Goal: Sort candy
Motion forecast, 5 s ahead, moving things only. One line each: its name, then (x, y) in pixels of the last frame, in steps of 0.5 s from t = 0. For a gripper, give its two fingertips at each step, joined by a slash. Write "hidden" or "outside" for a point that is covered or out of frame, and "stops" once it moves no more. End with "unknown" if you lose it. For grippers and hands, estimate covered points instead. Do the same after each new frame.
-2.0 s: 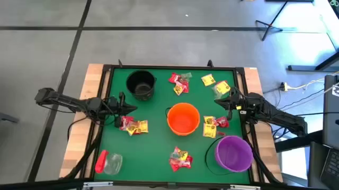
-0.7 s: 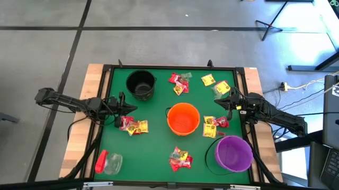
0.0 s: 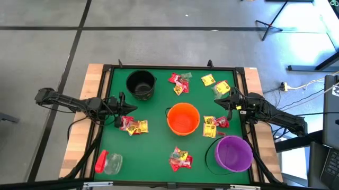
robot's left gripper: (137, 108)/(137, 108) (137, 108)/(137, 108) (137, 108)/(137, 108) (137, 107)/(137, 107) (138, 111)/(138, 111) (136, 117)/(136, 117) (136, 117)/(137, 119) (136, 121)/(136, 125) (135, 123)/(135, 127) (135, 126)/(135, 126) (139, 114)/(139, 114)

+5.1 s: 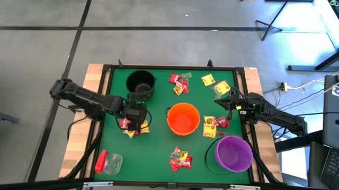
robot's left gripper: (142, 110)/(142, 110) (137, 83)/(137, 83) (144, 79)/(144, 79) (142, 76)/(144, 80) (141, 101)/(141, 105) (134, 118)/(135, 123) (125, 119)/(126, 123) (124, 120)/(125, 123) (126, 119)/(126, 119) (129, 115)/(129, 115) (126, 115)/(129, 121)

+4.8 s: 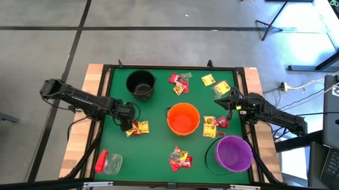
red candy packet: hidden (129, 118) (130, 116) hidden hidden (130, 117) (134, 115) (146, 109) (158, 103) (169, 104) (178, 116)
robot's left gripper: (128, 116)/(129, 120) (124, 114)/(128, 120) (128, 117)/(128, 117) (131, 115)/(131, 115) (129, 112)/(132, 117) (127, 113)/(133, 120) (126, 116)/(132, 121) (129, 120)/(130, 121) (142, 108)/(142, 108) (176, 107)/(176, 108) (180, 110)/(180, 114)

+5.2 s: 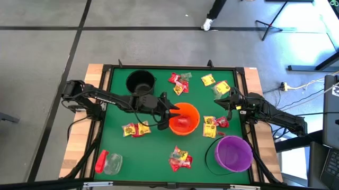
yellow candy packet: (144, 128) (144, 128) (144, 128) (144, 128) (144, 128) (144, 128) (145, 127) (145, 127) (151, 123) (160, 116) (169, 110)
robot's left gripper: (180, 110)/(180, 115) (179, 109)/(179, 115) (155, 107)/(156, 111) (145, 116)/(146, 121) (141, 120)/(143, 125) (144, 126)/(145, 133) (143, 127)/(143, 134) (142, 129)/(142, 136) (145, 132)/(145, 132) (155, 118)/(155, 118) (166, 111)/(166, 111)
robot's right gripper: (214, 101)/(214, 101) (214, 101)/(214, 101) (214, 102)/(214, 101) (214, 101)/(214, 101) (215, 98)/(215, 98) (225, 89)/(225, 89) (215, 94)/(216, 89) (211, 95)/(213, 86) (212, 92)/(214, 85) (203, 98)/(203, 90) (183, 111)/(182, 103)

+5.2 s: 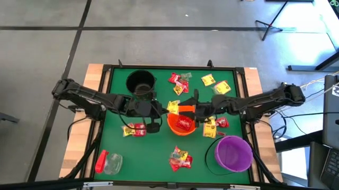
yellow candy packet: (173, 107) (174, 108) (180, 109) (201, 122) (223, 141) (227, 150) (227, 154) (229, 157) stops
robot's left gripper: (169, 112)/(169, 112) (171, 113)/(171, 113) (171, 116)/(171, 119) (168, 109)/(168, 116) (168, 108)/(168, 115) (169, 108)/(169, 115) (168, 110)/(169, 117) (163, 101)/(164, 108) (154, 91)/(155, 97) (151, 99)/(151, 105) (151, 102)/(151, 108)
robot's right gripper: (178, 112)/(177, 105) (174, 111)/(174, 106) (178, 110)/(178, 109) (205, 126)/(204, 126) (229, 147)/(229, 147) (230, 149)/(229, 147) (229, 144)/(227, 139) (219, 106)/(221, 101) (214, 97)/(216, 93) (217, 109)/(218, 105) (221, 119)/(223, 116)

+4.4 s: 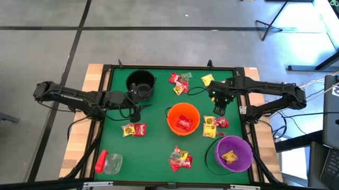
red candy packet: (222, 122) (222, 122) (222, 122) (221, 120) (221, 118) (220, 115) (209, 108) (194, 109) (182, 112) (183, 122) (184, 121)
robot's left gripper: (151, 99)/(152, 105) (151, 101)/(151, 107) (151, 104)/(151, 110) (151, 102)/(151, 109) (151, 102)/(151, 109) (150, 100)/(151, 107) (151, 97)/(151, 104) (150, 92)/(151, 98) stops
robot's right gripper: (217, 107)/(218, 103) (221, 117)/(223, 114) (219, 122)/(222, 116) (220, 123)/(223, 116) (222, 123)/(225, 117) (220, 115)/(220, 115) (201, 93)/(201, 93) (178, 87)/(178, 87) (181, 113)/(180, 113) (185, 117)/(184, 112) (205, 116)/(206, 110)

